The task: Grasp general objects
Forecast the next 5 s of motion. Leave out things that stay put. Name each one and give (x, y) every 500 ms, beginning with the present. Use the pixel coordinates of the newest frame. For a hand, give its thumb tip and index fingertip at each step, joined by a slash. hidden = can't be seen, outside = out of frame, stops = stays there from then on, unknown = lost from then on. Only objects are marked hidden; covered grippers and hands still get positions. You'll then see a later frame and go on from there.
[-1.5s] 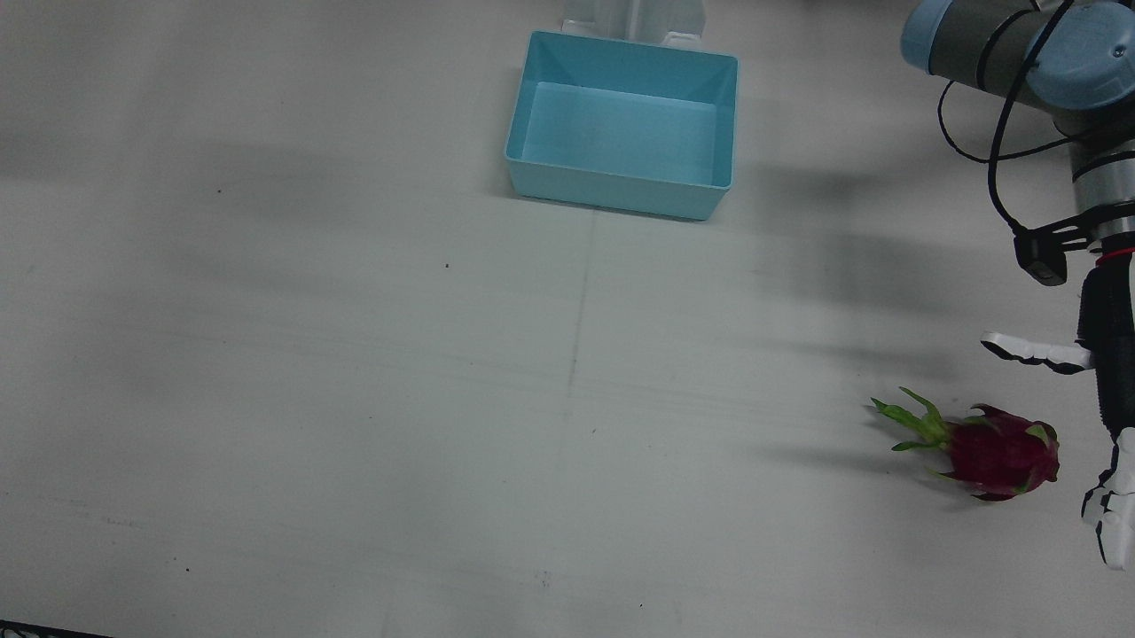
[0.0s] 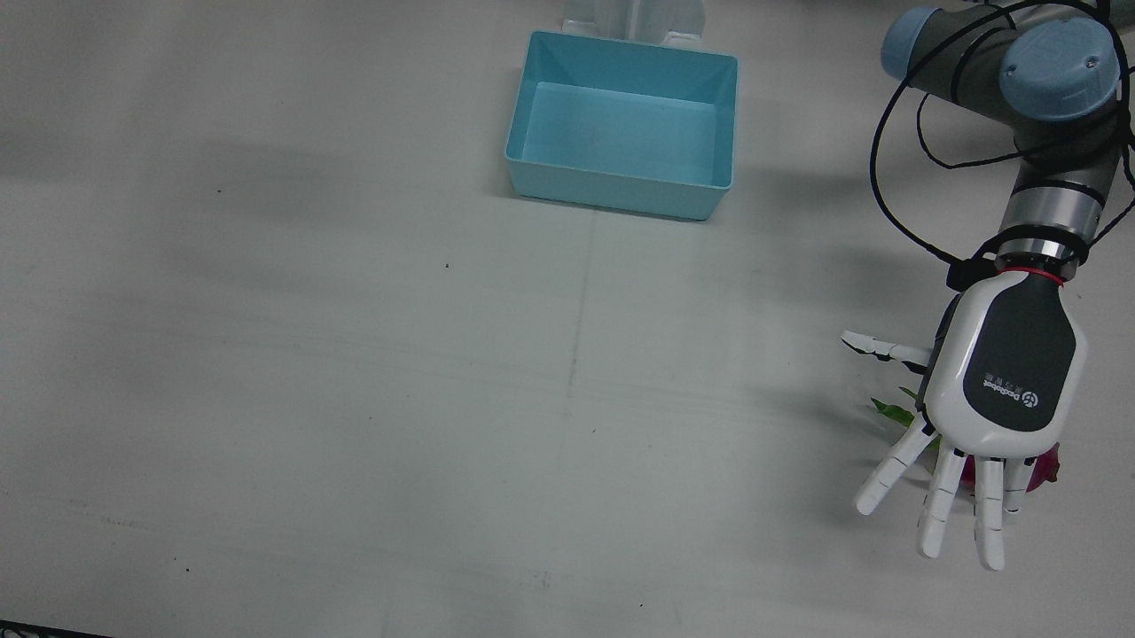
dragon fruit: (990, 448) (990, 448) (990, 448) (990, 448) (990, 449) (991, 453) (979, 428) (966, 400) (953, 373) (942, 339) (932, 306)
five-fingered robot hand: (844, 337)/(862, 509) (869, 350)/(891, 515) (894, 362)/(920, 521) (911, 373)/(940, 526) (916, 378)/(944, 528) (919, 381)/(949, 530) (935, 397)/(964, 509) (952, 414)/(980, 487) (969, 431)/(995, 464) (969, 390)/(997, 418) (969, 344)/(997, 369)

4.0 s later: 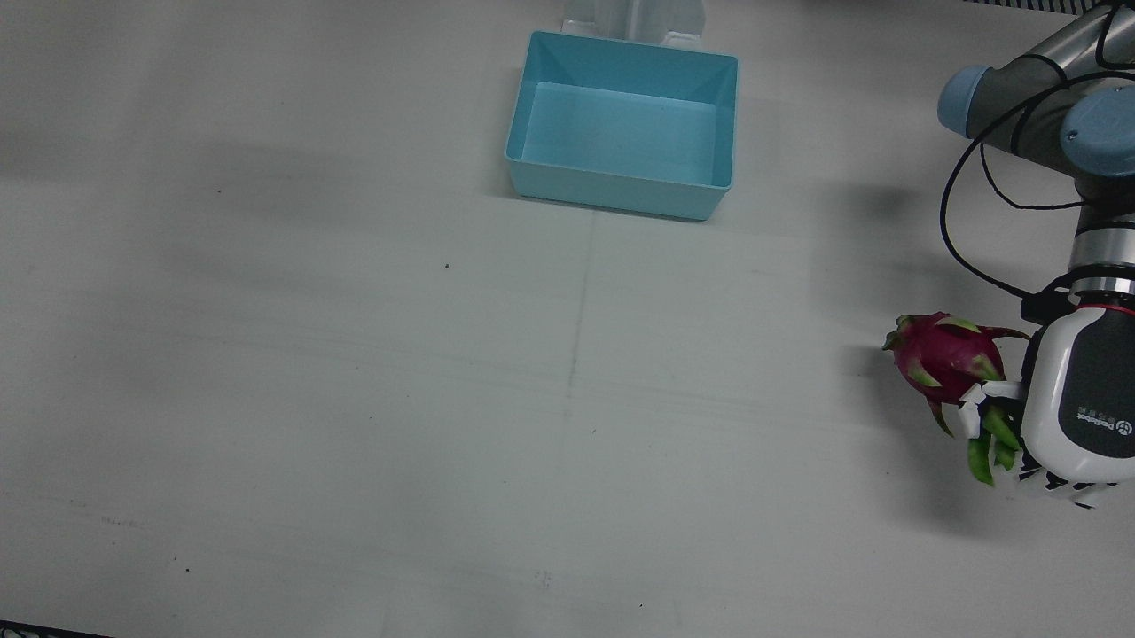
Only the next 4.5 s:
dragon fruit: (952, 370) (942, 337) (931, 303) (868, 222) (738, 83) (706, 56) hidden hidden hidden (544, 115)
five-fingered robot hand: (970, 432)/(997, 463) (969, 387)/(997, 414) (969, 341)/(997, 365) (899, 240)/(913, 272) (738, 70)/(722, 123) (706, 22)/(690, 70) outside outside outside outside

